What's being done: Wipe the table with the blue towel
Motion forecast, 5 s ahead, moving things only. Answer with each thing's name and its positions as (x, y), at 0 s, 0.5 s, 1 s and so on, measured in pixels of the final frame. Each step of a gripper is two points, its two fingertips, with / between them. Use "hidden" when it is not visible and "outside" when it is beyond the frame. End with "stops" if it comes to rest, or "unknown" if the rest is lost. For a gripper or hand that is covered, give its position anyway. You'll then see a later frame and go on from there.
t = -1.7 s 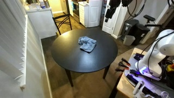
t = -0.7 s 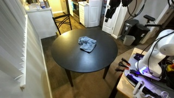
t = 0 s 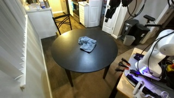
gripper: (110, 19)/(106, 22) (105, 22)/(100, 25) (98, 29)/(93, 31) (94, 31)/(89, 33) (94, 31)/(89, 34) (93, 34)/(88, 36) (92, 39)/(87, 40) (91, 41)/(86, 42) (90, 42)/(87, 43) (89, 42)/(88, 43) (88, 42)/(88, 42)

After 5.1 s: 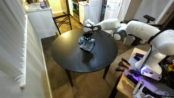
blue towel: (87, 44) (87, 44) (84, 47) (81, 51) (78, 55) (79, 53) (86, 46) (94, 41) (98, 42) (101, 43) (103, 47)
gripper: (88, 42)/(88, 42) (88, 42)/(87, 42) (86, 44)/(86, 45) (81, 50)/(80, 50) (78, 55)/(78, 55) (80, 52)/(80, 53) (87, 45)/(87, 46) (96, 41)/(95, 41) (100, 40)/(99, 41) (102, 42)/(101, 42) (104, 46)/(103, 47)

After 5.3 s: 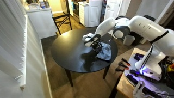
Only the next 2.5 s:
blue towel: (103, 51) (98, 56) (91, 56) (86, 52) (83, 49) (83, 49)
gripper: (104, 50)/(103, 51) (99, 55)/(98, 56) (93, 56)/(92, 56) (86, 51)/(85, 51) (84, 47)/(82, 49) (84, 43)/(79, 46)

